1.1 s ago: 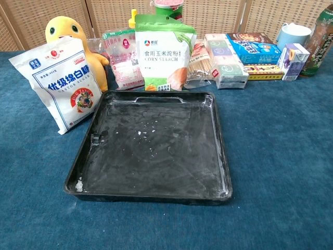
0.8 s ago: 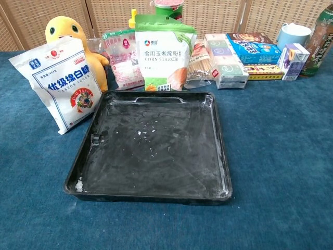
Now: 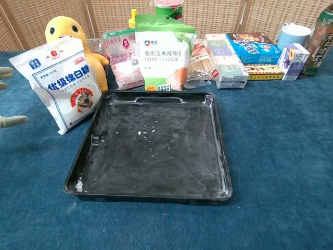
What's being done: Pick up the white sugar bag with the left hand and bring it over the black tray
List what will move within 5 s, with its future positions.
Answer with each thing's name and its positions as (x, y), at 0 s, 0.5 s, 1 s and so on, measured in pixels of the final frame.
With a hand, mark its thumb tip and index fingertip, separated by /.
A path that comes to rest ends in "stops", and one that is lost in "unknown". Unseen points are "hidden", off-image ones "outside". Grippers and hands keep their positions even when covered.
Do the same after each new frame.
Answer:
white sugar bag: (61, 82) (61, 82) (61, 82) (61, 82) (62, 83) (65, 83) (62, 80) (59, 65) (51, 46) (51, 36) (55, 40)
left robot hand: (27, 119)/(12, 70) (48, 123)/(30, 80) (56, 118)/(37, 78) (62, 118)/(45, 80) (73, 121)/(55, 88) (77, 116)/(62, 90) (69, 108)/(59, 91) (56, 91)/(46, 71) (38, 73)/(28, 47) (23, 56)/(17, 24) (19, 53)/(23, 14)

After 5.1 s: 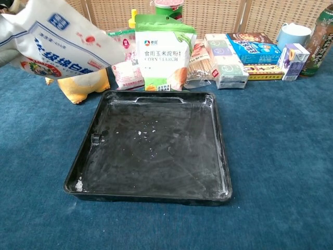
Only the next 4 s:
white sugar bag: (56, 41) (64, 58) (76, 68) (88, 77) (96, 84) (82, 67) (66, 57) (64, 69) (81, 95)
left robot hand: (18, 53)/(24, 12) (34, 58)/(57, 36) (49, 61)/(76, 47) (60, 66)/(89, 56) (69, 71)/(100, 64) (62, 65)/(82, 47) (41, 68)/(40, 40) (41, 82)/(32, 54) (43, 99)/(29, 43)

